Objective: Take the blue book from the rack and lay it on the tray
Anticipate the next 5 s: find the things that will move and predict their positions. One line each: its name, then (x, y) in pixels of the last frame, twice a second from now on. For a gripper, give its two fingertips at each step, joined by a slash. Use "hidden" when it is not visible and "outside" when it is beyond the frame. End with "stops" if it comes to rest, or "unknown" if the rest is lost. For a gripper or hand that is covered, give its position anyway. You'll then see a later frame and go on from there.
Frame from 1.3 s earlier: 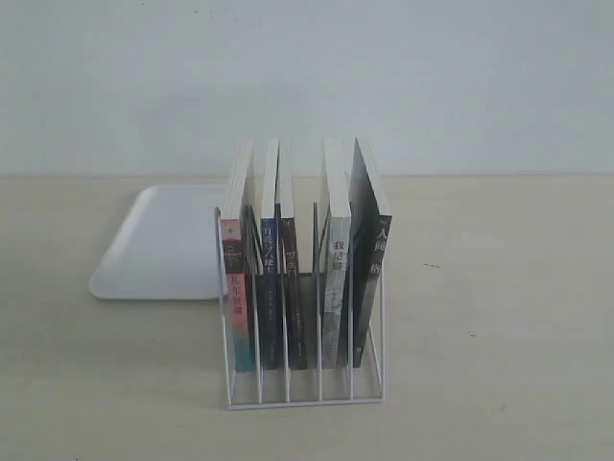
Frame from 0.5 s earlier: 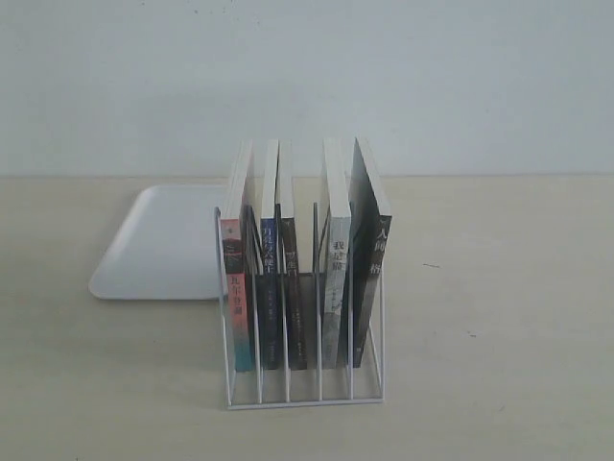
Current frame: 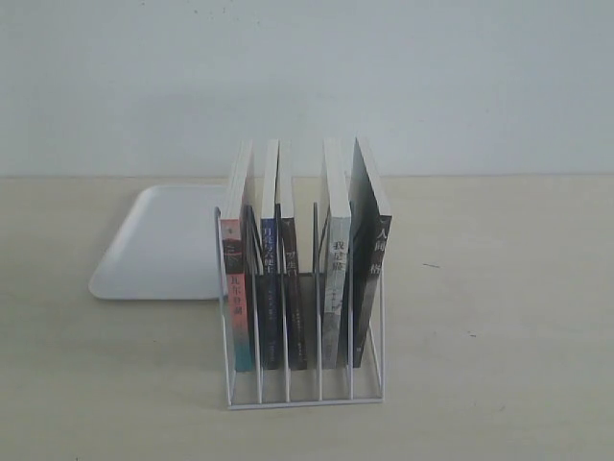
black robot gripper: outside outside outside (81, 208)/(98, 209) (158, 180)/(191, 181) (205, 167)/(247, 167) (207, 176)/(249, 177) (209, 185)/(250, 187) (208, 192)/(250, 193) (208, 198)/(245, 198) (211, 199)/(239, 200)

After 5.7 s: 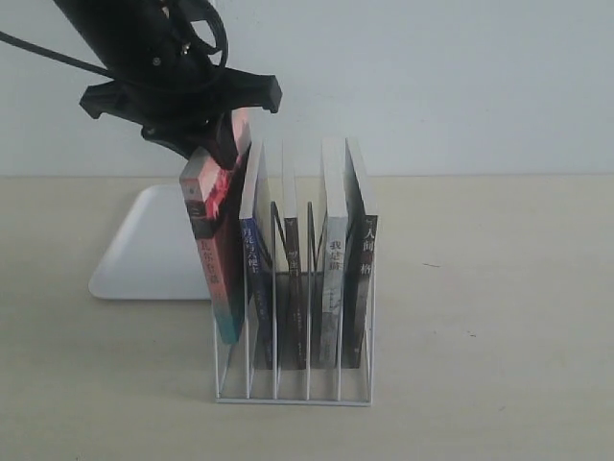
red and teal book: (221, 223) (220, 219) (219, 215) (220, 223) (222, 251) (225, 277) stops
black robot gripper: (199, 163)/(230, 169) (198, 159)/(230, 165) (197, 154)/(229, 161) (199, 161)/(229, 167) (200, 168)/(233, 171) (236, 149)/(274, 145) (292, 137)/(330, 132) (311, 156)/(348, 153) (309, 164)/(345, 162) (308, 176)/(344, 175) (311, 191)/(347, 191)

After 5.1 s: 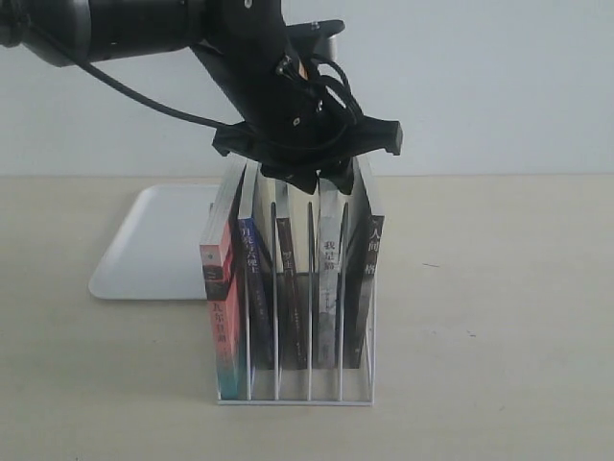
grey-white book: (328, 251) (322, 228) (316, 205) (313, 199) (319, 250) (321, 263) stops
black robot gripper: (312, 194)/(347, 194) (306, 162)/(339, 162) (301, 130)/(332, 131) (300, 120)/(327, 122) (308, 178)/(335, 182) (291, 153)/(333, 158) (266, 154)/(308, 159) (242, 156)/(283, 161) (229, 162)/(270, 167) (231, 178)/(271, 183) (231, 183)/(270, 187)

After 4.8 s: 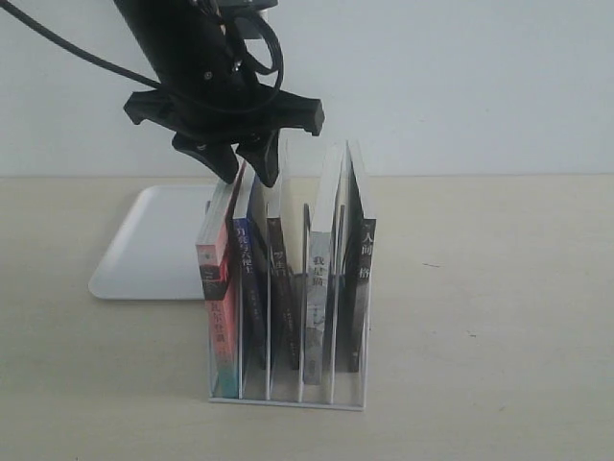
black robot gripper: (230, 183)/(270, 187) (231, 183)/(271, 187) (224, 178)/(264, 183) (228, 164)/(269, 166) (237, 180)/(277, 183) (238, 189)/(277, 193) (235, 189)/(273, 194) (229, 185)/(269, 189) (229, 188)/(268, 191) stops

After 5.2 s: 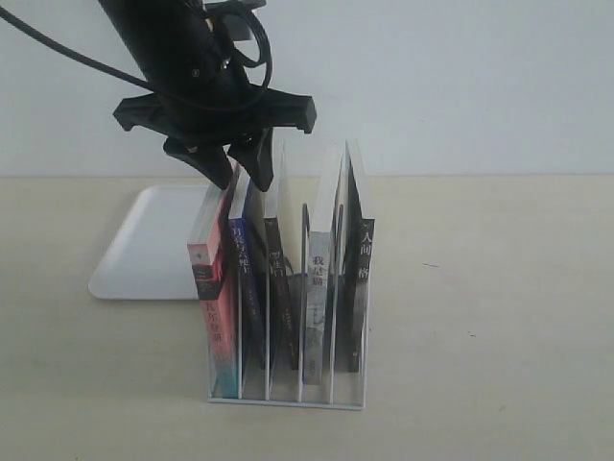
red and teal book: (219, 275) (214, 275) (214, 275) (221, 275) (218, 275) (215, 275) (214, 275) (213, 275) (212, 275) (203, 276) (205, 276)
grey-white book: (321, 263) (321, 263) (321, 263) (321, 263) (321, 263) (319, 263) (319, 263) (317, 263) (315, 263) (306, 263) (309, 263)
black book: (356, 254) (356, 254) (356, 254) (356, 254) (356, 254) (356, 254) (356, 254) (354, 254) (352, 254) (338, 254) (341, 254)
black robot gripper: (224, 189)/(264, 191) (214, 188)/(254, 190) (214, 188)/(255, 190) (234, 186)/(274, 184) (229, 214)/(270, 214) (223, 211)/(264, 212) (223, 211)/(264, 212) (220, 210)/(259, 211) (218, 208)/(253, 209) (209, 219)/(244, 224) (216, 223)/(248, 227)

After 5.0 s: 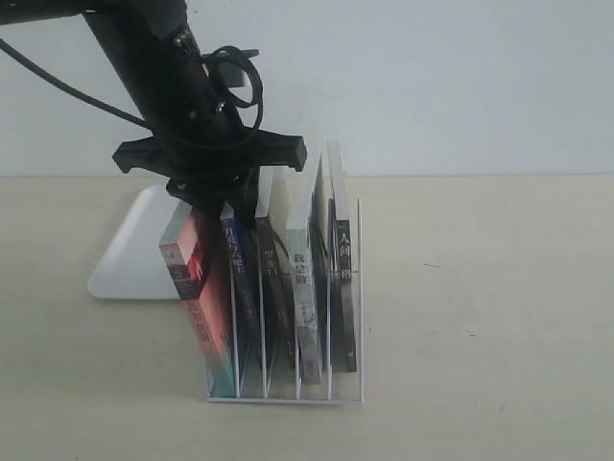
blue book: (248, 253) (242, 250) (237, 221) (220, 150) (190, 58) (33, 3) (37, 65) (73, 148) (126, 193) (152, 200) (142, 197)
grey-white book: (309, 263) (310, 263) (317, 263) (322, 263) stops
thin dark brown book: (276, 253) (276, 253) (279, 253) (286, 253) (295, 253) stops
black book: (342, 254) (343, 254) (349, 254) (354, 254) stops
black robot gripper: (217, 223)/(248, 227) (209, 215)/(240, 222) (200, 178)/(231, 187) outside outside outside outside (14, 148)/(30, 125) (81, 191)/(92, 172) (110, 199)/(122, 182) (99, 192)/(108, 176)

